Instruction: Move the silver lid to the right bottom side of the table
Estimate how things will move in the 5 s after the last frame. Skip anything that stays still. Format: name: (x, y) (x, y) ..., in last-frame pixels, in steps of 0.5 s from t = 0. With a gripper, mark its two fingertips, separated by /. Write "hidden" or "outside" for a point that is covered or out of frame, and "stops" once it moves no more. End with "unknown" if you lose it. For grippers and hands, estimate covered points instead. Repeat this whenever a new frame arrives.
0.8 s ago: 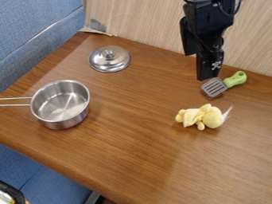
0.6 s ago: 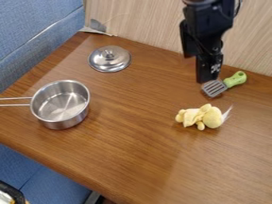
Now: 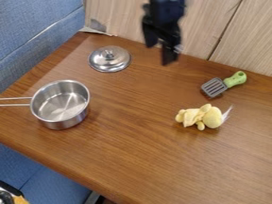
silver pot lid: (110, 59) (109, 59) (109, 58) (108, 57) (107, 56) (121, 53) (135, 50) (155, 58) (171, 114) (177, 156) (178, 167)
black robot gripper: (151, 46)/(168, 64) (115, 37)/(133, 51) (110, 42)/(124, 53) (104, 46)/(116, 56) (99, 51)/(107, 58) (112, 47)/(120, 55) (125, 43)/(134, 52) (142, 49)/(152, 59) (159, 105)/(171, 115) (165, 146)/(178, 158) (171, 157)/(185, 171)

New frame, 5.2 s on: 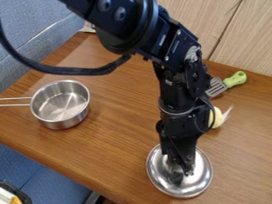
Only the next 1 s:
black robot gripper: (173, 160)/(187, 174) (163, 143)/(184, 168) (173, 100)/(192, 130)

